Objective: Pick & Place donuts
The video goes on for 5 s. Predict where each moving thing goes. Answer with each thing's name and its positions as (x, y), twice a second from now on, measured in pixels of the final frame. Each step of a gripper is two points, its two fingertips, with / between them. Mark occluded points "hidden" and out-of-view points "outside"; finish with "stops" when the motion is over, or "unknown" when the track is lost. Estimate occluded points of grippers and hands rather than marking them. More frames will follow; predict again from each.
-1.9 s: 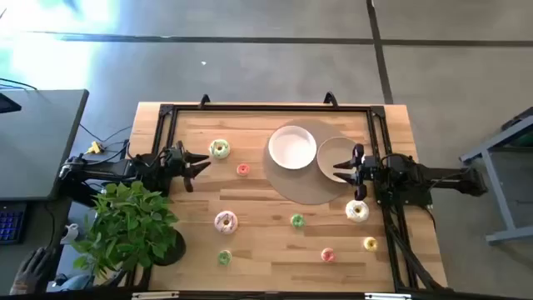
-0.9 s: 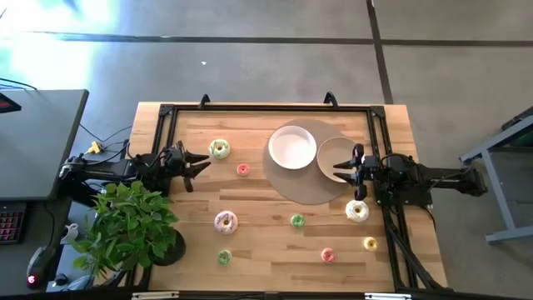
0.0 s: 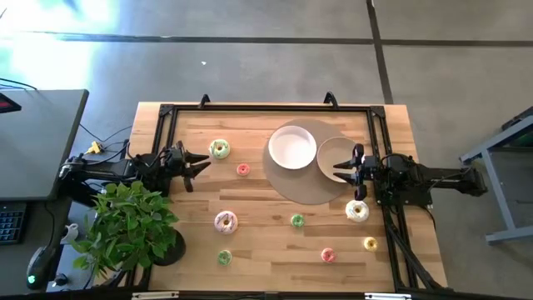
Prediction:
robot's left gripper: (210, 158)/(211, 163) (210, 158)/(211, 163) (210, 158)/(211, 163) (210, 158)/(211, 163) (210, 158)/(211, 163) (210, 158)/(211, 163) (210, 157)/(211, 162) (208, 151)/(210, 157) (206, 147)/(208, 152) (219, 150)/(221, 155) (236, 158)/(239, 163)
robot's right gripper: (334, 173)/(333, 167) (334, 173)/(333, 167) (334, 173)/(333, 167) (334, 173)/(333, 167) (334, 173)/(333, 167) (333, 173)/(333, 167) (334, 173)/(333, 167) (334, 173)/(333, 167) (334, 172)/(334, 165) (334, 166)/(335, 160) (335, 161)/(337, 154)

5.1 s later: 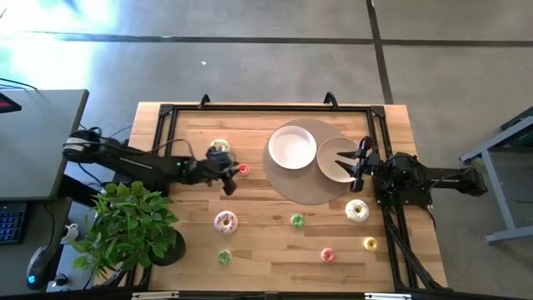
small pink donut: (243, 169) hidden hidden (242, 168) (262, 163) (276, 148) (283, 139) stops
robot's left gripper: (240, 164)/(242, 169) (247, 164)/(250, 168) (244, 164)/(248, 168) (243, 168)/(244, 168) (268, 156)/(268, 156) (280, 138)/(280, 138) (282, 135)/(283, 137) (281, 139)/(283, 143) (255, 138)/(256, 141) (250, 151)/(250, 153) (250, 153)/(251, 155)
robot's right gripper: (335, 160)/(337, 154) (335, 160)/(337, 154) (335, 160)/(337, 154) (335, 160)/(337, 154) (335, 160)/(337, 154) (336, 157)/(338, 151) (336, 157)/(338, 151) (339, 156)/(341, 149) (333, 161)/(334, 155) (305, 181)/(305, 175) (292, 222)/(291, 216)

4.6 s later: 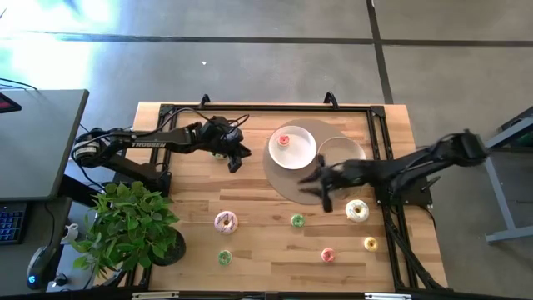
small green donut: (297, 220) (297, 220) (297, 220) (297, 220) (296, 218) (292, 196) (299, 142) (301, 141) stops
robot's right gripper: (297, 192)/(297, 186) (295, 223)/(294, 217) (301, 218)/(301, 212) (298, 219)/(298, 213) (296, 220)/(296, 215) (287, 190)/(287, 189) (298, 142)/(299, 141) (300, 139)/(302, 138) (294, 138)/(297, 135) (298, 210)/(298, 205) (314, 237)/(313, 232)

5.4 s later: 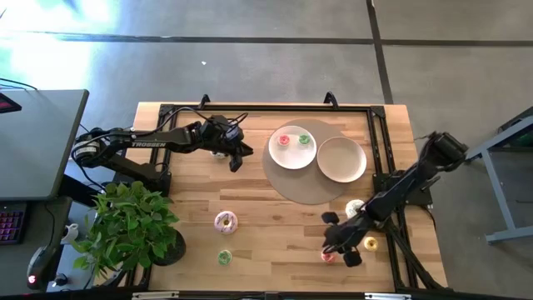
small pink donut: (328, 255) (330, 257) (330, 259) (329, 259) (316, 259) (293, 183) (295, 168) (297, 153) stops
robot's left gripper: (253, 150)/(253, 152) (253, 149)/(253, 151) (253, 149)/(253, 151) (255, 146)/(256, 149) (257, 145)/(258, 148) (261, 140)/(262, 143) (257, 145)/(257, 147) stops
robot's right gripper: (326, 254)/(323, 248) (329, 257)/(326, 252) (332, 261)/(329, 256) (328, 260)/(325, 256) (314, 258)/(314, 258) (293, 181)/(293, 180) (295, 151)/(296, 151) (294, 149)/(298, 146) (275, 177)/(276, 172) (324, 216)/(327, 211) (371, 244)/(374, 239)

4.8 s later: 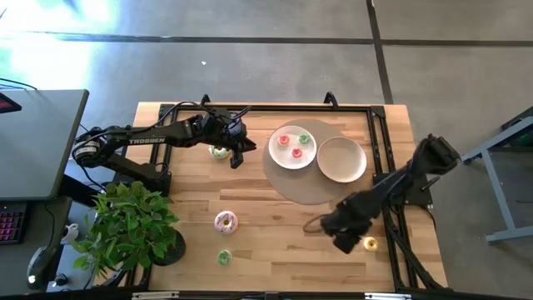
small yellow donut: (371, 243) hidden hidden hidden hidden hidden hidden hidden (283, 148) stops
robot's left gripper: (256, 145)/(256, 148) (256, 145)/(256, 148) (256, 145)/(256, 147) (256, 144)/(257, 147) (256, 145)/(256, 148) (255, 146)/(255, 148) (255, 146)/(255, 148) (276, 156)/(276, 158) (275, 144)/(276, 146) (274, 149)/(274, 151) (273, 150)/(273, 152)
robot's right gripper: (358, 240)/(362, 235) (371, 245)/(374, 240) (363, 243)/(363, 243) (304, 163)/(305, 162) (306, 151)/(307, 151) (306, 152)/(308, 150) (304, 155)/(308, 151) (302, 153)/(306, 149) (280, 147)/(284, 143) (280, 152)/(284, 148) (284, 152)/(288, 148)

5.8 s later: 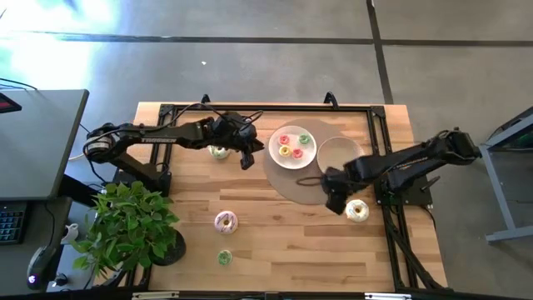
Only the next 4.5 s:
large white donut: (357, 211) (357, 211) (338, 209) (328, 182) (332, 164) (335, 162) (338, 160) stops
robot's left gripper: (264, 145)/(264, 148) (262, 147)/(263, 149) (249, 146)/(250, 149) (238, 147)/(239, 150) (233, 175)/(232, 178) (229, 179)/(229, 181) (226, 183)/(226, 185) (226, 155)/(227, 160) (220, 145)/(224, 153) (237, 154)/(237, 155)
robot's right gripper: (335, 196)/(338, 191) (358, 207)/(361, 202) (344, 206)/(344, 206) (307, 176)/(308, 176) (348, 147)/(348, 147) (344, 152)/(344, 151) (342, 156)/(347, 153) (334, 163)/(340, 158) (324, 147)/(329, 142) (311, 142)/(316, 136)

